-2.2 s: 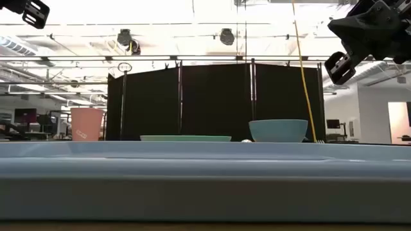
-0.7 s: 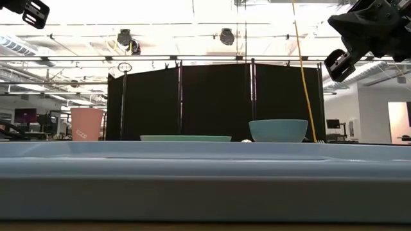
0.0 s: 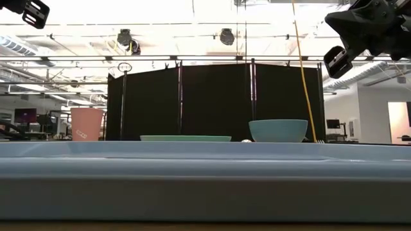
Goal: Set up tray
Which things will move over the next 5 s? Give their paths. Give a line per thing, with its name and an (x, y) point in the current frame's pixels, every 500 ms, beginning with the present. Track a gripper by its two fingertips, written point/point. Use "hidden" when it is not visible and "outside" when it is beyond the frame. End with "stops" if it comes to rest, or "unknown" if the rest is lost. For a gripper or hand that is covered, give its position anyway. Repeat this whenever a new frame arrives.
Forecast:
robot's left gripper: outside outside outside outside outside outside (106, 22)/(105, 19) (105, 27)/(104, 25) stops
robot's right gripper: (331, 31)/(331, 31) (331, 34)/(331, 34) (323, 47)/(323, 47) (309, 56)/(309, 56) (302, 64)/(302, 64) (298, 53)/(298, 53) (275, 62)/(275, 62) (238, 65)/(238, 65) (237, 88)/(237, 88) (220, 101)/(217, 99) (219, 128)/(216, 122)

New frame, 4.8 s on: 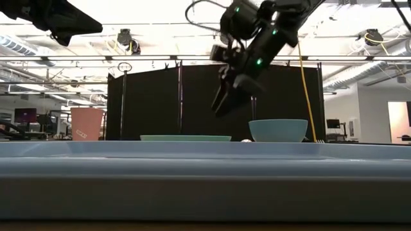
green plate: (186, 141) (186, 141) (186, 141) (186, 141) (186, 141) (186, 139) (187, 134) (187, 128) (184, 98) (181, 68) (185, 62)
robot's right gripper: (217, 118)/(214, 113) (217, 131)/(213, 125) (210, 142)/(206, 136) (208, 144)/(205, 138) (207, 146)/(205, 141) (207, 144)/(207, 143) (207, 143)/(207, 142) (200, 134)/(200, 134) (193, 97)/(193, 97) (197, 63)/(197, 63) (213, 53)/(213, 53)

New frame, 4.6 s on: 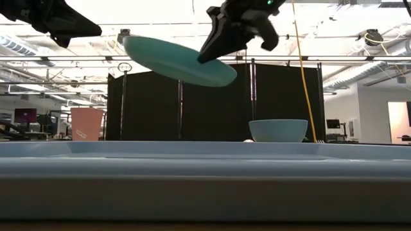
green plate: (180, 62) (187, 62) (194, 63) (197, 73) (197, 81) (196, 85) (197, 100) (194, 107) (187, 109) (188, 131) (189, 140)
robot's right gripper: (200, 59)/(200, 59) (218, 51)/(218, 51) (240, 45)/(240, 45) (267, 37)/(267, 37) (276, 58)/(276, 58) (290, 58)/(290, 58) (291, 61)/(291, 61) (291, 91)/(291, 91) (317, 104)/(317, 104) (331, 116)/(331, 116) (344, 134)/(344, 134)

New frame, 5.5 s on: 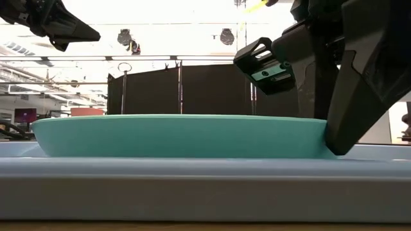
robot's right gripper: (354, 136)/(340, 137) (340, 135)/(320, 136) (332, 118)/(287, 118) (310, 20)/(265, 41) outside (253, 29)/(251, 32) (266, 70)/(265, 68) (275, 99)/(274, 96) (277, 111)/(277, 107) (275, 116)/(275, 114) (283, 128)/(283, 126)

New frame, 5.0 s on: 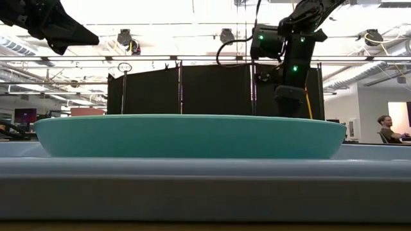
blue bowl: hidden hidden (277, 126) (269, 108) (256, 80) (243, 53) (231, 27) (216, 24) (201, 26) (195, 40) (207, 50)
robot's right gripper: (283, 128)/(283, 126) (284, 128)/(284, 128) (282, 125)/(282, 125) (273, 101)/(273, 101) (255, 71)/(255, 71) (242, 35)/(242, 35) outside outside outside (224, 4)/(224, 4) (242, 8)/(242, 8)

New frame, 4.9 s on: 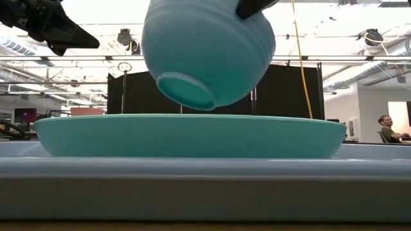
blue bowl: (208, 46) (200, 65) (203, 78) (201, 86) (200, 89) (198, 92) (196, 95) stops
robot's right gripper: (243, 8)/(243, 8) (247, 42)/(247, 42) (255, 52)/(255, 52) (258, 63)/(258, 63) (255, 61)/(255, 61) (260, 57)/(255, 59) (260, 53)/(248, 59) (261, 52)/(247, 59) (258, 41)/(243, 49) (254, 40)/(239, 47) outside

